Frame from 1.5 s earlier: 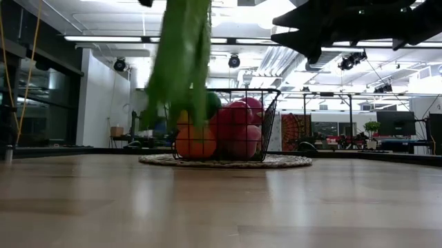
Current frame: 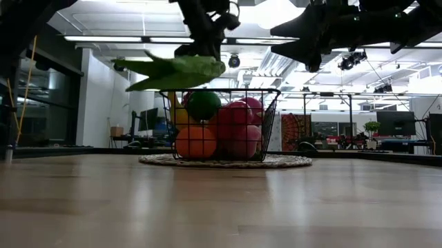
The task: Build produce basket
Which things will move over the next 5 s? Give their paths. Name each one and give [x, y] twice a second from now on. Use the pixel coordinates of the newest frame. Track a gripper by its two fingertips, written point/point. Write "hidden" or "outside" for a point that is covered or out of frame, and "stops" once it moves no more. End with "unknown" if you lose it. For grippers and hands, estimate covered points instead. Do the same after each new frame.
robot's left gripper: [215, 69]/[216, 68] [202, 85]/[204, 84] [200, 88]/[206, 86] [202, 88]/[213, 85] [209, 84]/[219, 81] [213, 29]/[222, 24] outside outside outside outside outside

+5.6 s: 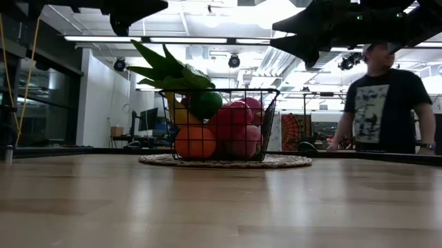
robot's left gripper: [168, 5]/outside [168, 1]/outside [168, 1]/outside [168, 1]/outside [168, 0]/outside outside [92, 61]/[74, 35] [17, 140]/outside outside outside outside
robot's right gripper: [272, 28]/[270, 43] [273, 24]/[270, 39] [281, 18]/[277, 33] stops

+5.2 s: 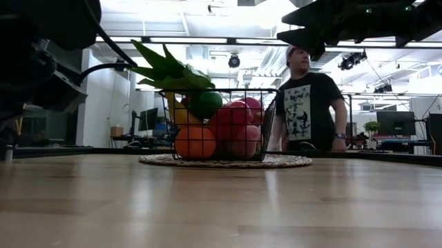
bunch of dark grapes: hidden hidden hidden [140, 18] [139, 3] [179, 1] [210, 1] [231, 5] [224, 14] [257, 18] [256, 15]
robot's left gripper: outside [39, 111]/[39, 111] [111, 26]/[111, 26] outside outside outside outside outside outside outside outside
robot's right gripper: [281, 20]/[277, 36] [281, 21]/[277, 37] [281, 22]/[277, 38] [280, 25]/[277, 40] [280, 26]/[277, 41] [280, 26]/[277, 41] [280, 26]/[277, 41] [280, 26]/[277, 41] [280, 26]/[277, 41] [280, 26]/[277, 41] [274, 11]/[270, 28]

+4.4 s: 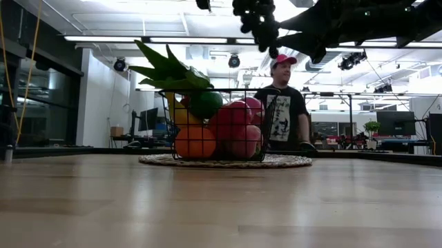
bunch of dark grapes: [258, 19] [256, 16] [257, 17] [249, 16] [248, 16] [247, 17] [247, 21] [262, 63] [260, 74] [263, 77] [257, 101]
robot's left gripper: outside outside outside outside outside outside outside [260, 16]/[260, 16] [262, 23]/[262, 23] [265, 21]/[265, 21] [261, 36]/[263, 33]
robot's right gripper: [280, 26]/[277, 41] [277, 11]/[273, 28] [268, 9]/[265, 26] [269, 8]/[265, 25] [269, 8]/[265, 25] [269, 8]/[265, 25] outside/[271, 17] stops

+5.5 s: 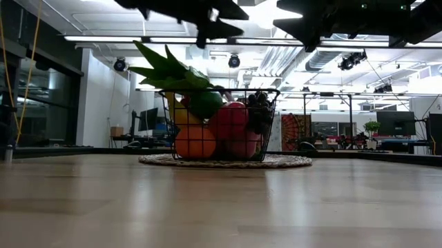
robot's left gripper: [242, 34]/[249, 22] [193, 19]/[197, 6] [163, 19]/[162, 3] [163, 12]/outside [157, 30]/[152, 17] [121, 25]/[121, 24] [118, 52]/[118, 52] [120, 64]/[120, 64] stops
robot's right gripper: [277, 6]/[273, 22] [276, 7]/[273, 23] [276, 8]/[273, 24] [275, 11]/[273, 27] [275, 12]/[273, 27] [275, 16]/[273, 31] [275, 16]/[273, 31] [283, 39]/[284, 45] [317, 30]/[317, 31] [347, 19]/[347, 19] [352, 20]/[352, 20]

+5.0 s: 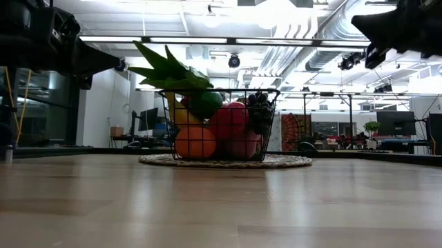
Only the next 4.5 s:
robot's left gripper: [120, 64]/[120, 63] [120, 64]/[120, 63] [120, 64]/[120, 63] [120, 64]/[120, 64] [117, 43]/[117, 43] [117, 43]/[117, 43] [116, 42]/[116, 42] [93, 42]/[92, 42] [83, 38]/[83, 38] [83, 38]/[83, 37]
robot's right gripper: [352, 20]/[352, 20] [345, 51]/[345, 51] [345, 64]/[345, 64] stops

